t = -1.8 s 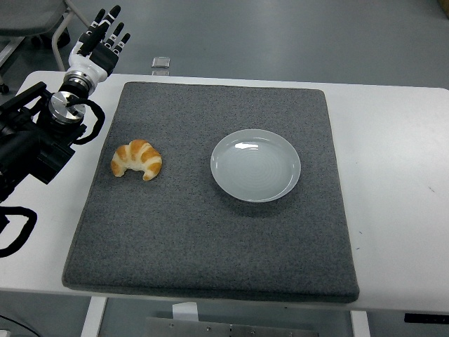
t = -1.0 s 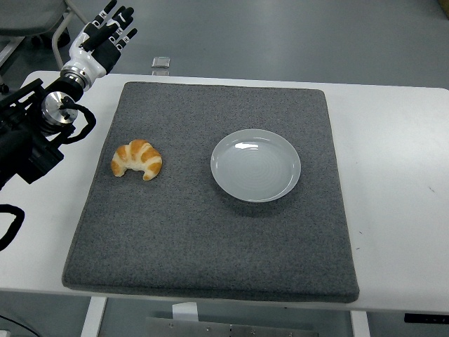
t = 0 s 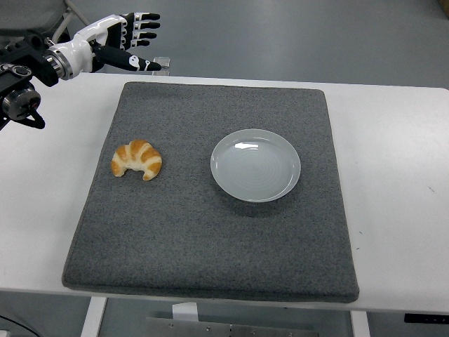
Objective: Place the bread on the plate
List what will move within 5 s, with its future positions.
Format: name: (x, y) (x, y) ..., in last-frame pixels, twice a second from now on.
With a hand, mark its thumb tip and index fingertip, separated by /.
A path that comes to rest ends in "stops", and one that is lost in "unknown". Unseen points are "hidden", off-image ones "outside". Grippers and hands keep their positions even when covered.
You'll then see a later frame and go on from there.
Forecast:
croissant: (137, 159) (137, 159) (137, 159) (137, 159) (137, 159) (137, 159) (137, 159) (137, 159) (137, 157) (138, 157) (139, 148)
black and white robot hand: (160, 67)/(159, 16) (134, 87)/(142, 33) (131, 148)/(155, 99) (132, 159)/(157, 114) (134, 168)/(159, 129) (139, 174)/(162, 138) (140, 176)/(164, 143) (141, 176)/(166, 149) (143, 172)/(165, 150) (145, 171)/(164, 155) (147, 161)/(165, 147)

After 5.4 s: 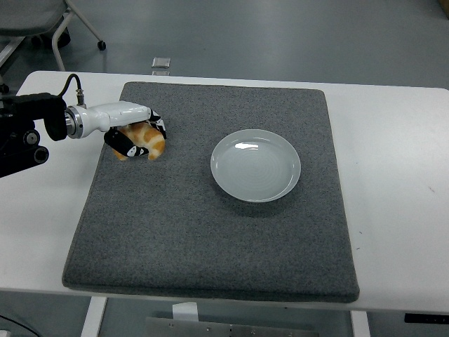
croissant: (139, 140) (140, 89) (146, 43) (172, 21) (231, 45) (273, 94) (270, 133) (258, 152) (248, 162) stops
black and white robot hand: (147, 152)/(166, 138) (149, 103)/(168, 88) (156, 59)/(177, 42) (181, 38)/(205, 20) (239, 63)/(267, 46) (279, 110)/(307, 99) (274, 144)/(300, 136) (262, 160)/(285, 154) (252, 169)/(274, 163) (246, 174)/(269, 167) (245, 176)/(279, 162)

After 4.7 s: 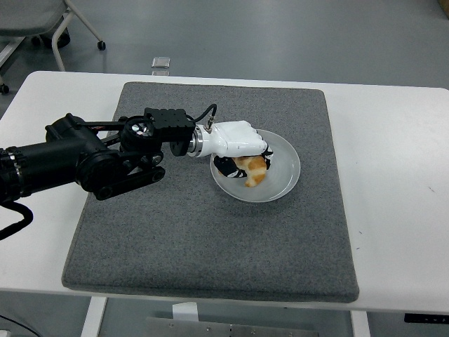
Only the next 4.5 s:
black and white robot hand: (246, 175)/(268, 168) (244, 178)/(286, 157) (258, 166)/(303, 126) (279, 86)/(294, 19) (226, 35)/(210, 4) (162, 23)/(132, 1) (113, 15)/(86, 2) (93, 5)/(71, 1) (99, 14)/(77, 12) (103, 20)/(81, 18)

